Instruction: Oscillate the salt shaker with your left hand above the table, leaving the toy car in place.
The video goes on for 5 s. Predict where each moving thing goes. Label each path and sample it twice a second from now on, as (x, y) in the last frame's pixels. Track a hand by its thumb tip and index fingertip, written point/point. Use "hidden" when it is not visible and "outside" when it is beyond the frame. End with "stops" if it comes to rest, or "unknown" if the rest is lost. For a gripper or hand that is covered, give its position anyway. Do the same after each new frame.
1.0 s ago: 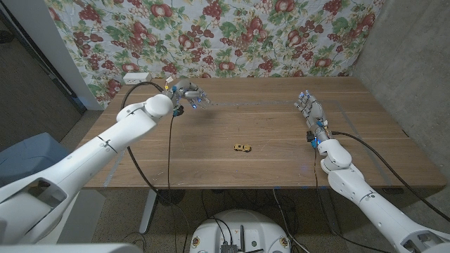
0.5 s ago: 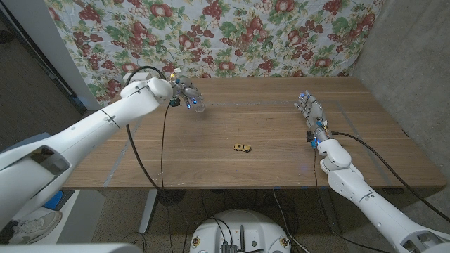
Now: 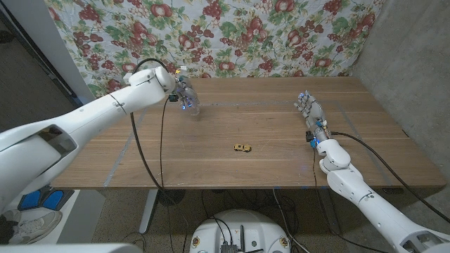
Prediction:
left robot hand: (184, 110)/(195, 106) (184, 111)/(195, 108) (187, 112)/(198, 108) (189, 113)/(199, 109) (190, 114)/(200, 110) (190, 114)/(200, 110) (190, 113)/(199, 110) (191, 112)/(199, 109) (192, 110)/(200, 108) (194, 106)/(198, 102) (200, 97)/(195, 89)

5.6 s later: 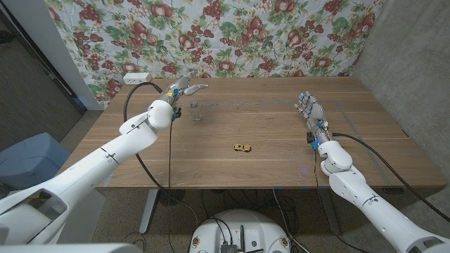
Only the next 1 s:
left robot hand: (207, 86)/(191, 74) (203, 81)/(194, 71) (200, 78)/(196, 70)

